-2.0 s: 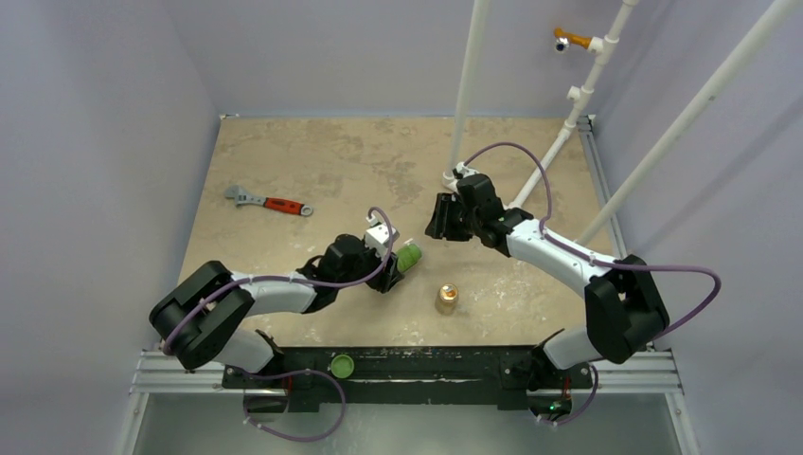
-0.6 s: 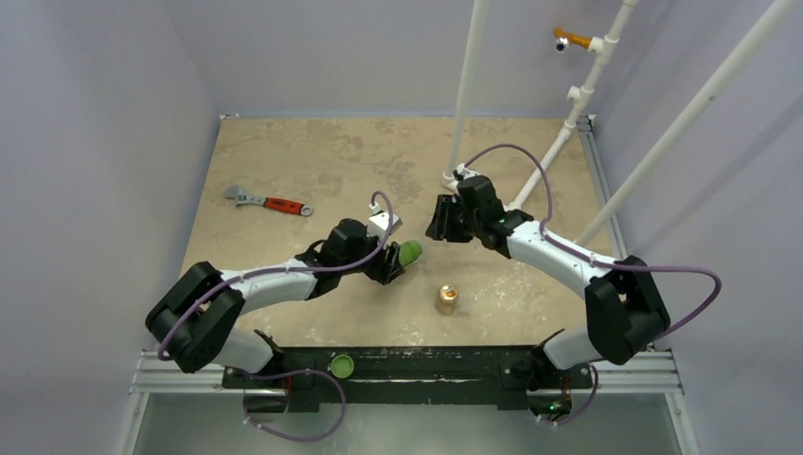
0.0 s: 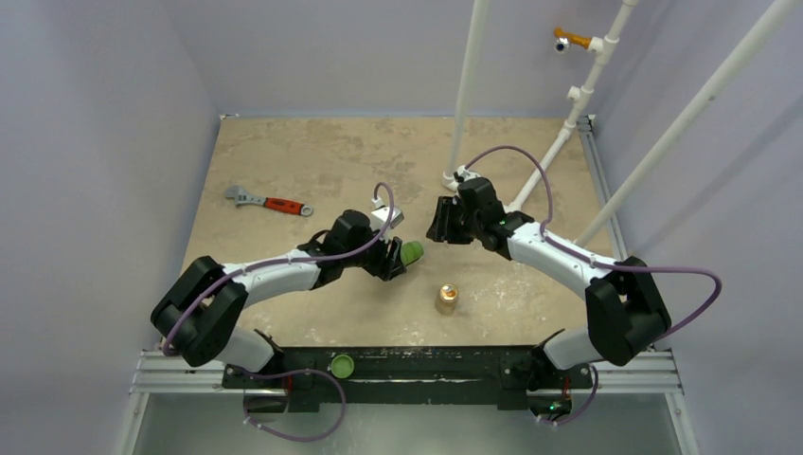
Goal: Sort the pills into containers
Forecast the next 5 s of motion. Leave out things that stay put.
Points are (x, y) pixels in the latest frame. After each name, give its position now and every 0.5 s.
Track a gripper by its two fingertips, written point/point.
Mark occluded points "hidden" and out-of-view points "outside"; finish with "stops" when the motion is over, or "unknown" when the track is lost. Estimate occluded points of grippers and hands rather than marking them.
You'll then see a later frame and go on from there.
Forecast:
green pill bottle: (409, 254) (408, 253) (408, 253) (408, 252) (407, 251) (406, 251) (406, 252) (405, 254) (403, 255) (398, 250) (372, 224)
robot's left gripper: (395, 261)/(406, 269) (394, 262)/(406, 270) (394, 262)/(406, 269) (394, 262)/(405, 267) (394, 260)/(405, 265) (394, 262)/(405, 266) (396, 260)/(407, 264) (393, 264)/(403, 270) (393, 264)/(403, 270) (389, 262)/(399, 269) (370, 224)/(381, 234)
robot's right gripper: (428, 234)/(438, 235) (427, 234)/(438, 235) (427, 234)/(438, 234) (427, 234)/(438, 234) (427, 234)/(438, 234) (428, 234)/(438, 234) (428, 234)/(438, 234) (427, 234)/(438, 235) (427, 233)/(438, 234) (428, 233)/(438, 234) (427, 216)/(438, 217)

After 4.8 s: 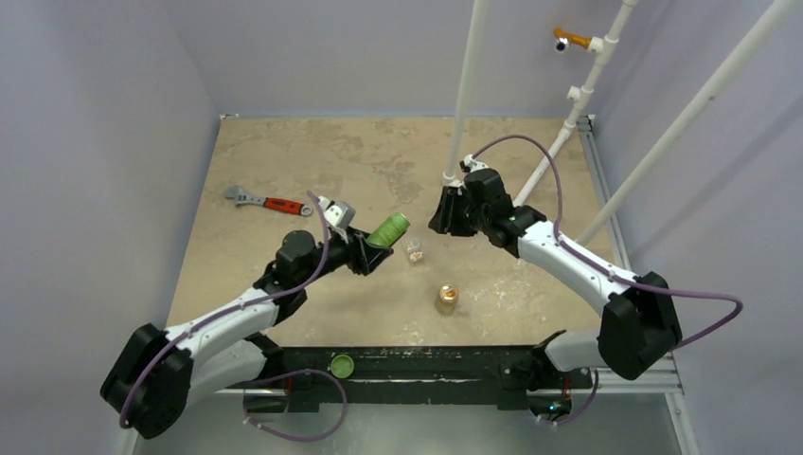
green pill bottle: (388, 231) (340, 208) (310, 201) (341, 224) (358, 235) (363, 235) (367, 232) (373, 242) hidden hidden hidden
robot's left gripper: (382, 240)/(392, 250) (331, 196)/(344, 210) (308, 203)/(321, 222) (345, 226)/(356, 245) (362, 234)/(370, 254) (369, 236)/(376, 255) (372, 234)/(379, 252) (334, 227)/(362, 241) (309, 282)/(340, 280) (315, 305)/(345, 304) (321, 320)/(351, 320)
robot's right gripper: (430, 224)/(440, 225) (387, 260)/(399, 256) (375, 291)/(391, 282) (388, 232)/(410, 214) (361, 241)/(382, 225) (362, 238)/(378, 228) (366, 235)/(376, 229) (367, 226)/(381, 221) (368, 269)/(383, 263) (368, 262)/(383, 255) (368, 265)/(385, 257)

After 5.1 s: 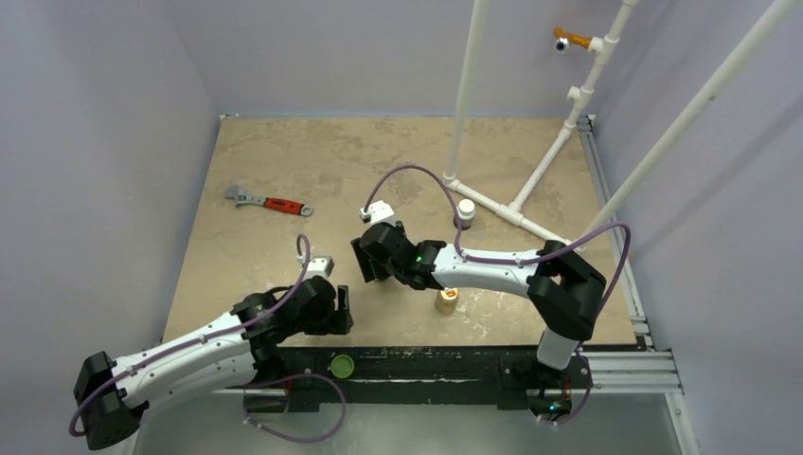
green bottle cap: (341, 366) (341, 366) hidden hidden hidden (366, 304) (379, 223) (379, 206) (379, 214) (382, 220) (383, 221)
robot's left gripper: (323, 322)/(352, 323) (328, 335)/(353, 338) (330, 352)/(355, 361) (335, 361)/(357, 372) (338, 363)/(353, 371) (358, 308)/(371, 313) (386, 214)/(386, 215) (382, 210)/(374, 208) (381, 216)/(372, 211) (386, 226)/(378, 219) (386, 226)/(378, 219)
robot's right gripper: (365, 265)/(387, 255) (358, 260)/(389, 248) (361, 240)/(394, 231) (365, 243)/(397, 234) (369, 243)/(401, 234) (395, 217)/(422, 214) (407, 215)/(417, 204) (404, 219)/(411, 192) (381, 240)/(387, 200) (374, 244)/(380, 204) (373, 234)/(378, 212)

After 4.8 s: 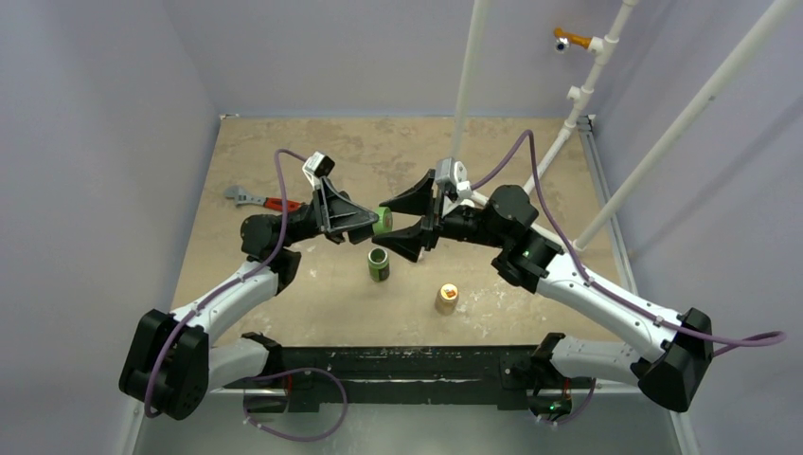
green pill bottle: (379, 264) (379, 264) (379, 264) (379, 264) (379, 264) (379, 264) (379, 264) (382, 265) (390, 268) (399, 271) (399, 271)
green bottle cap: (383, 221) (383, 221) (385, 216) (393, 206) hidden hidden hidden hidden hidden hidden hidden
robot's left gripper: (386, 226)/(378, 219) (386, 226)/(378, 220) (383, 234)/(375, 228) (352, 241)/(377, 250) (347, 264)/(377, 279) (363, 262)/(391, 281) (366, 261)/(394, 280) (378, 257)/(400, 275) (389, 264)/(402, 276) (397, 265)/(412, 282) (382, 266)/(403, 287)
robot's right gripper: (373, 239)/(378, 211) (374, 233)/(378, 213) (376, 228)/(382, 211) (385, 207)/(397, 196) (394, 210)/(408, 203) (391, 213)/(405, 206) (391, 214)/(404, 208) (392, 214)/(405, 208) (392, 214)/(406, 207) (396, 218)/(409, 211) (397, 242)/(411, 236)

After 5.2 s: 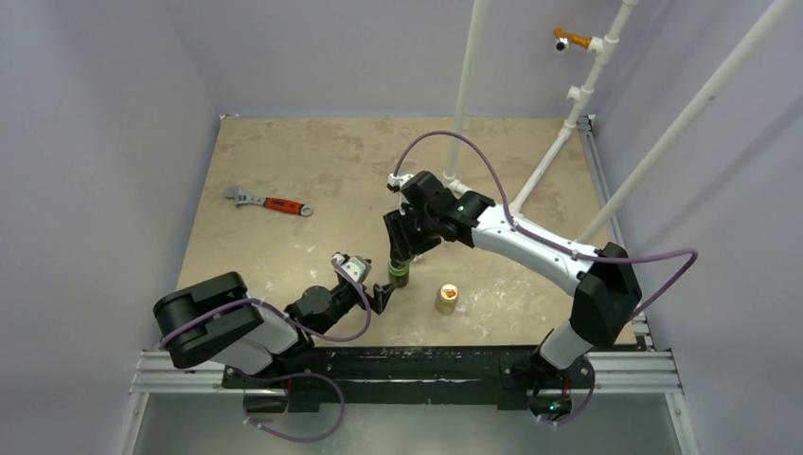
robot's left gripper: (374, 263)/(397, 283) (364, 260)/(388, 279) (358, 268)/(382, 287) stops
robot's right gripper: (394, 256)/(408, 249) (387, 261)/(402, 253) (387, 263)/(402, 255) (387, 266)/(402, 257) (387, 267)/(401, 258) (388, 266)/(402, 257) (389, 267)/(403, 258) (386, 268)/(400, 259) (385, 273)/(406, 260) (387, 276)/(405, 265) (388, 278)/(403, 269)

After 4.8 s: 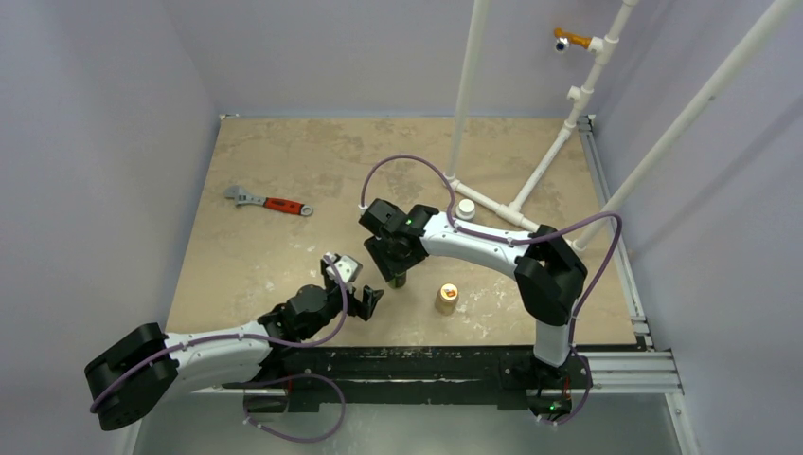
green pill bottle: (397, 271) (392, 263) (387, 250) (387, 255) (389, 256) (391, 249) (388, 242) (376, 228) (367, 217) (371, 216) (374, 215)
green bottle cap: hidden hidden hidden hidden hidden (398, 234) (393, 228) (379, 213) (369, 201) (373, 200) (376, 199)
robot's left gripper: (358, 272)/(383, 290) (372, 268)/(395, 294) (378, 246)/(397, 279) (391, 246)/(404, 280) (400, 255)/(406, 274) (401, 250)/(408, 269) (397, 243)/(404, 262) (383, 230)/(390, 247) (383, 224)/(387, 242) (388, 225)/(390, 243) (390, 225)/(391, 243)
robot's right gripper: (389, 277)/(403, 269) (384, 269)/(399, 260) (383, 254)/(397, 244) (385, 262)/(399, 251) (386, 263)/(399, 253) (370, 257)/(400, 236) (375, 207)/(408, 188) (403, 180)/(420, 161) (396, 202)/(393, 171) (382, 216)/(377, 182) (373, 215)/(370, 186)

